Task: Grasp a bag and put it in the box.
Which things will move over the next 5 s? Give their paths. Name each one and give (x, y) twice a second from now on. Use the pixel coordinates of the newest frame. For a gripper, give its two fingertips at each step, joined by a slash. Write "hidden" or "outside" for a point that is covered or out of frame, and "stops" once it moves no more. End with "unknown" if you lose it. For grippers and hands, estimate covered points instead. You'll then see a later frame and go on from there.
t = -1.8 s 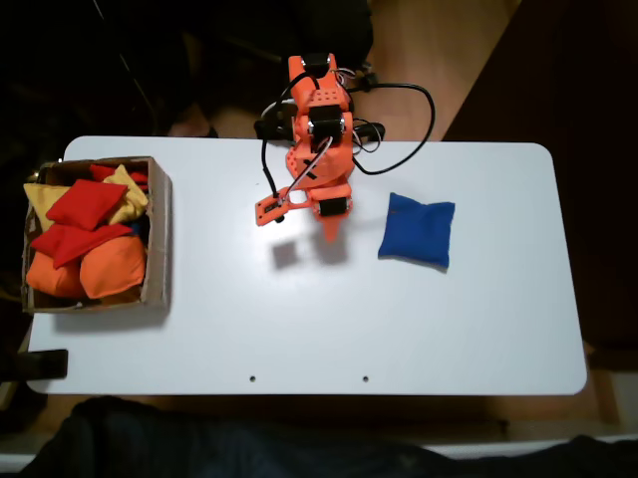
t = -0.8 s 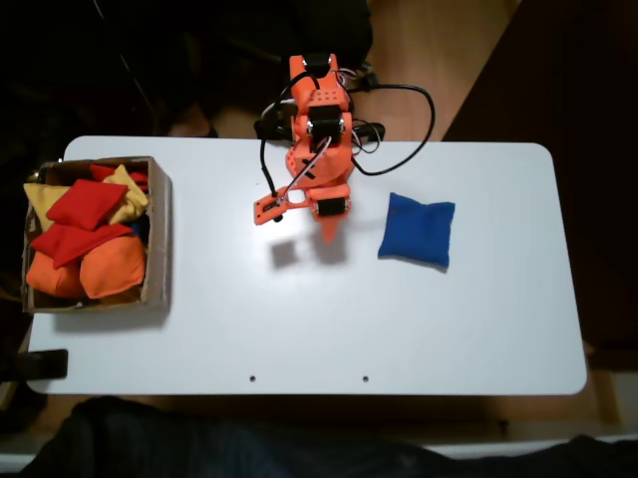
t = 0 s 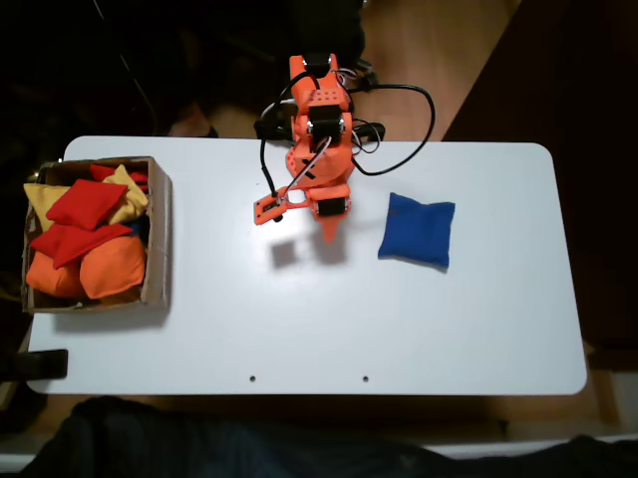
gripper: (329, 242)/(329, 242) (329, 242)/(329, 242) (329, 242)/(329, 242) (329, 242)/(329, 242) (329, 242)/(329, 242) (328, 242)/(328, 242) (328, 246)/(328, 246) (344, 246)/(344, 246) (373, 257)/(373, 257) (392, 264)/(392, 264) (433, 235)/(435, 236)

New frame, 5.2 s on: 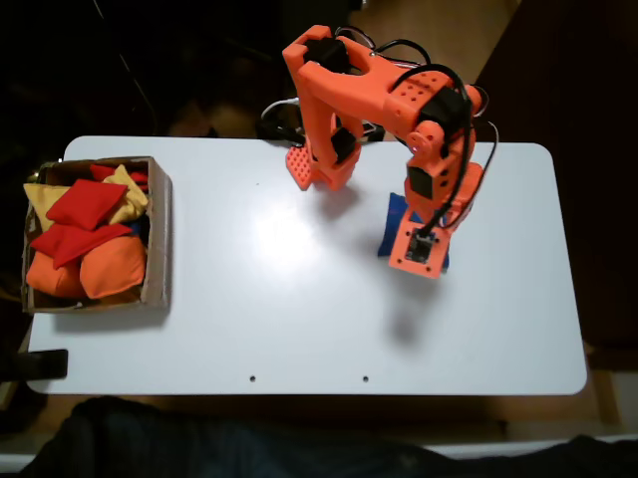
gripper: (437, 231)/(440, 232) (435, 229)/(453, 231) (421, 223)/(458, 223) (400, 215)/(435, 216) (404, 218)/(440, 225) (391, 213)/(441, 232) (386, 207)/(442, 224) (393, 219)/(448, 233) (394, 223)/(448, 237) (390, 227)/(436, 237) (392, 230)/(420, 236)

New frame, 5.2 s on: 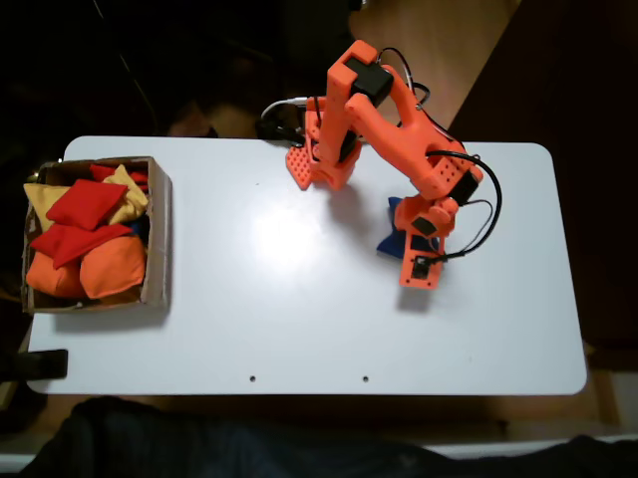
blue bean bag: (414, 234) (402, 243) (396, 254) (396, 254) (396, 254) (396, 254) (396, 254) (396, 254) (396, 253) (394, 251) (389, 249)
gripper: (393, 231)/(415, 235) (393, 238)/(406, 242) (402, 244)/(415, 250) (399, 250)/(419, 259) (400, 255)/(418, 266) (397, 253)/(425, 270) (381, 238)/(427, 267) (372, 231)/(419, 259) (374, 237)/(418, 263) (377, 242)/(400, 252) (381, 243)/(392, 247)

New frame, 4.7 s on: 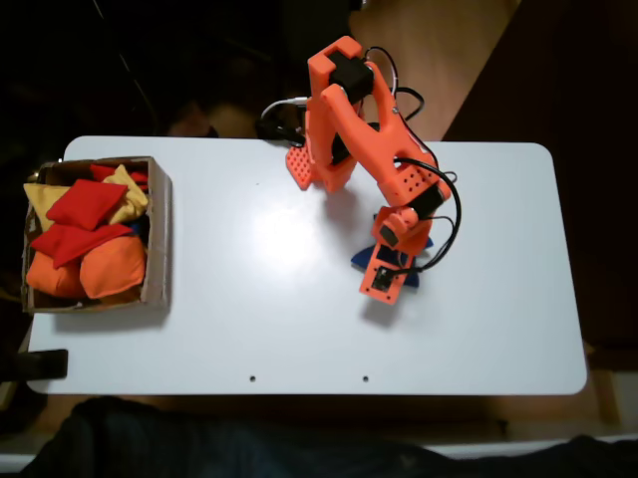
blue bean bag: (392, 250) (387, 249) (389, 257) (376, 265) (326, 261) (252, 247) (177, 224) (138, 207) (117, 206) (99, 205) (83, 203)
gripper: (380, 243)/(396, 250) (384, 243)/(392, 247) (388, 248)/(395, 252) (385, 258)/(392, 263) (349, 266)/(354, 271) (270, 261)/(269, 266) (184, 227)/(177, 230) (148, 211)/(140, 213) (129, 215)/(119, 217) (112, 212)/(102, 215) (104, 211)/(93, 214)

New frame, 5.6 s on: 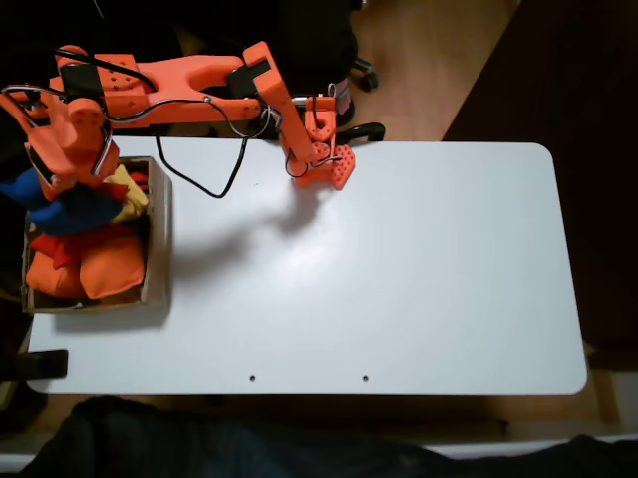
gripper: (67, 201)/(56, 204) (65, 190)/(50, 194) (88, 184)/(42, 200) (104, 178)/(24, 203) (125, 181)/(18, 201) (179, 210)/(97, 230) (225, 233)/(180, 240) (268, 244)/(261, 243) (320, 239)/(320, 239) (347, 243)/(347, 243) (346, 248)/(346, 248)

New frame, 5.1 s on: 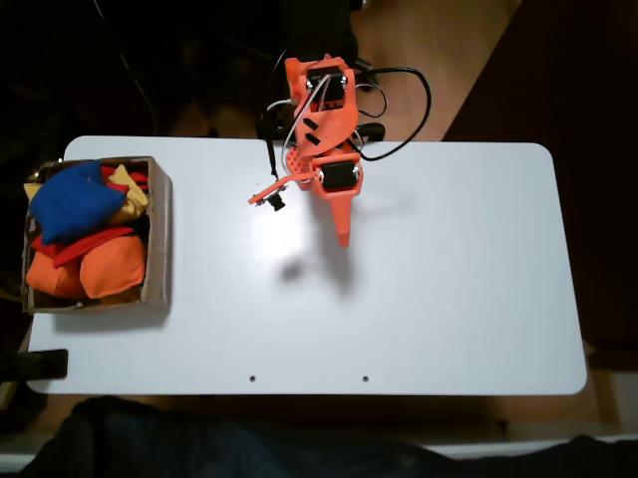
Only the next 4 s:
gripper: (346, 249)/(346, 249) (339, 254)/(339, 254) (335, 247)/(335, 247) (330, 244)/(330, 244) stops

